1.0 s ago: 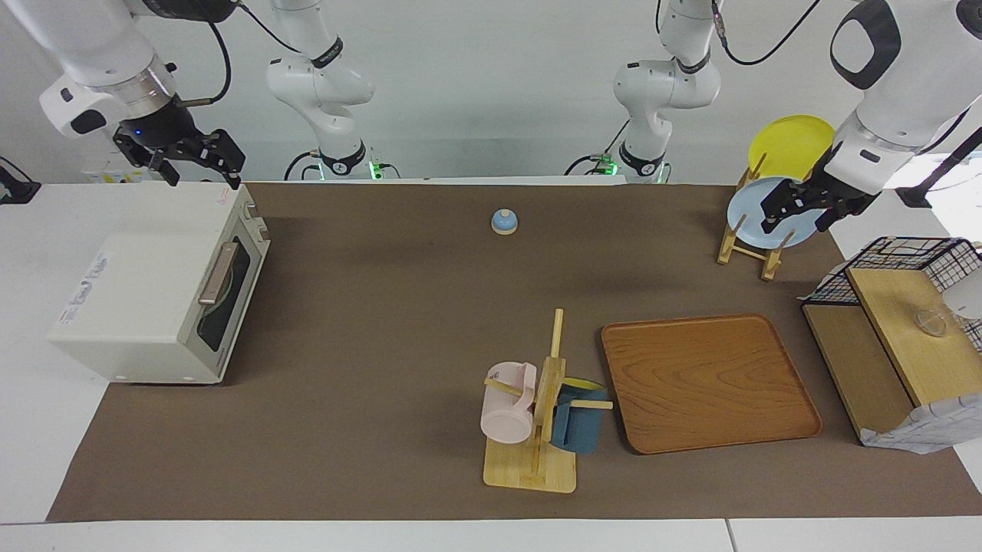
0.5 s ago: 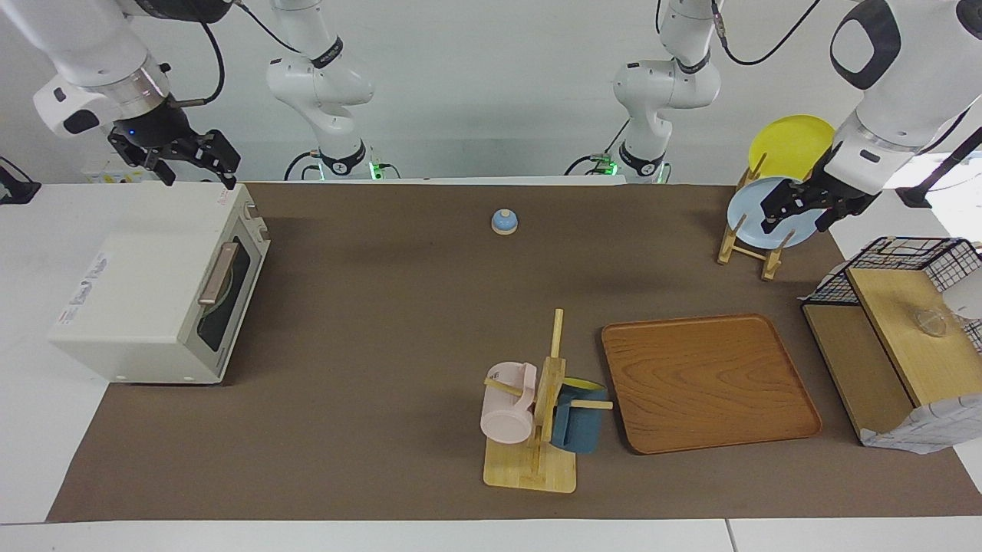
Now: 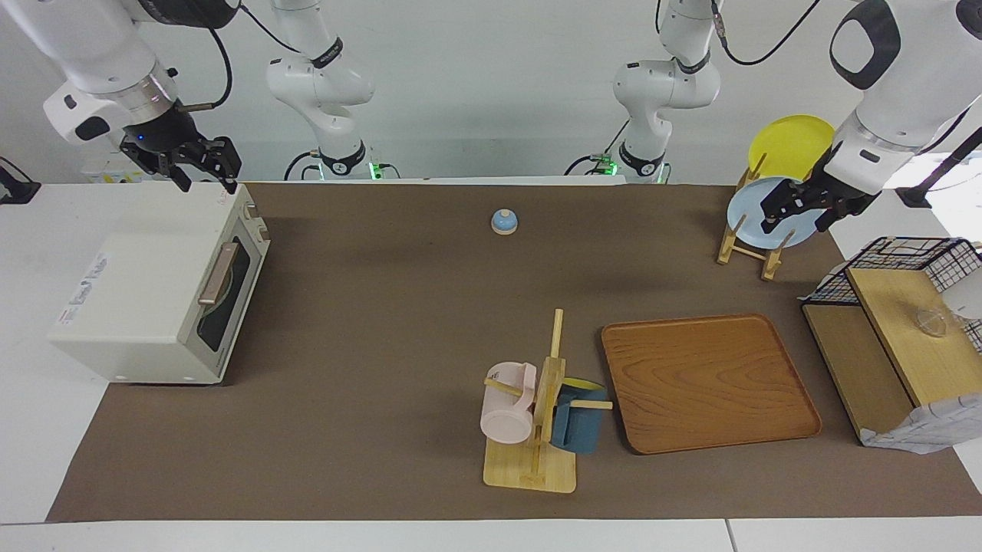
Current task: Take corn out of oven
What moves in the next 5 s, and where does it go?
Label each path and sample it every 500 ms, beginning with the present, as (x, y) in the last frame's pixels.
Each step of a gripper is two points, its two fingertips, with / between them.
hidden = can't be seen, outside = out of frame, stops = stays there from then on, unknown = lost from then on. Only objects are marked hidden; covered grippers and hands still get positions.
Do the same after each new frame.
toaster oven door: (227, 296) (227, 296) (227, 296) (229, 296) (257, 303) (278, 317) stops
light green plate: hidden hidden hidden hidden (209, 291) (219, 294) (219, 294) (224, 294) (228, 294) (229, 294) (235, 300)
yellow corn cob: hidden hidden hidden hidden (214, 290) (238, 291) (238, 291) (239, 292) stops
robot's right gripper: (188, 186)/(232, 189) (210, 234)/(211, 234) (215, 268)/(215, 268) (223, 272)/(223, 272) (285, 303)/(286, 303) (318, 352)/(318, 352) (324, 335)/(333, 335) (272, 301)/(299, 305) (266, 298)/(290, 301) (264, 294)/(283, 296) (276, 296)/(279, 296)

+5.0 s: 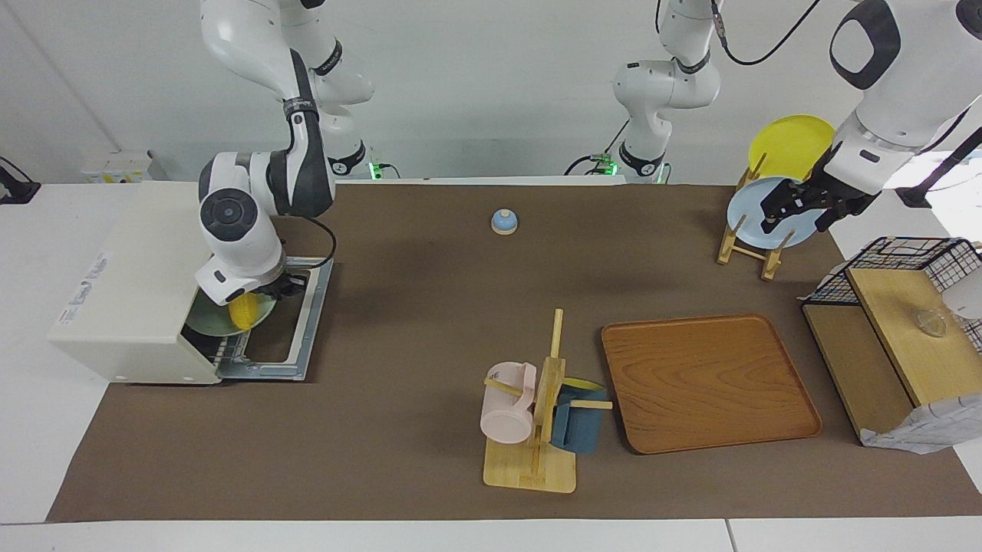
toaster oven door: (278, 317) (278, 317) (278, 317) (278, 317) (278, 317) (278, 317) (278, 317) (277, 317) (271, 313) (240, 301) (228, 296)
light green plate: (233, 301) (301, 292) (462, 284) (511, 304) stops
yellow corn cob: (242, 297) (290, 292) (466, 275) (508, 302) (512, 304) (511, 302) (525, 308) (578, 326) (681, 370) (698, 377) (707, 381)
robot's left gripper: (770, 228)/(822, 224) (770, 228)/(822, 224) (769, 228)/(822, 224) (758, 222)/(809, 217) (640, 261)/(684, 256) (517, 295)/(556, 288) (509, 308)/(532, 302) (570, 329)/(595, 326) (671, 376)/(697, 375) (691, 382)/(718, 382) (698, 383)/(741, 381)
robot's right gripper: (275, 296)/(278, 296) (351, 283)/(352, 283) (509, 283)/(510, 284) (545, 303)/(554, 305) (485, 297)/(500, 301) (373, 316)/(373, 316) (336, 321)/(336, 321) (321, 323)/(322, 323) (311, 319)/(312, 319) (246, 289)/(247, 289) (227, 264)/(253, 265)

